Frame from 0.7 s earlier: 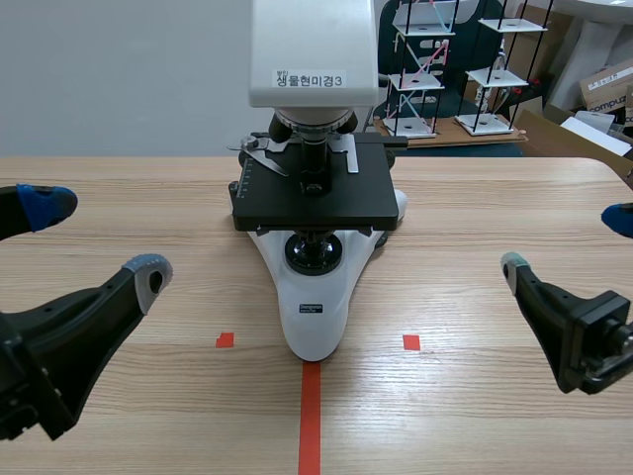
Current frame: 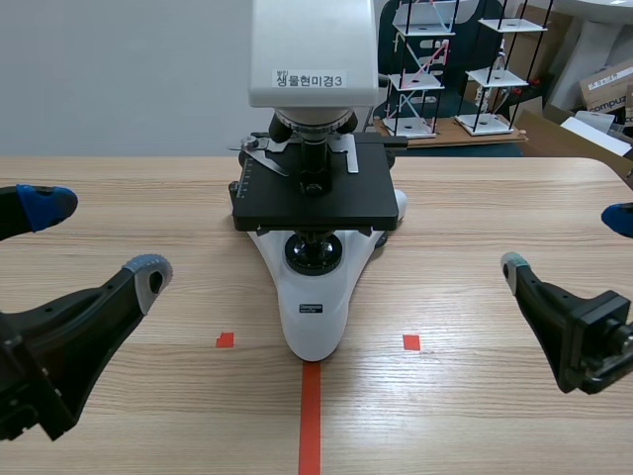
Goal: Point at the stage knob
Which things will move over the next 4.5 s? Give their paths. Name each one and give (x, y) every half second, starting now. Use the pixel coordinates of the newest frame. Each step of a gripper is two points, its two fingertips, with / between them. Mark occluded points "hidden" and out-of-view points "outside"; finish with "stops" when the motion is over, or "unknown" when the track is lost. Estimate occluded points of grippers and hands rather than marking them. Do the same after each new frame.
robot's right gripper: (528, 257)/(625, 212) (577, 218)/(577, 218) (516, 215)/(517, 215) (469, 205)/(470, 205) (452, 193)/(452, 192) (434, 185)/(435, 185) stops

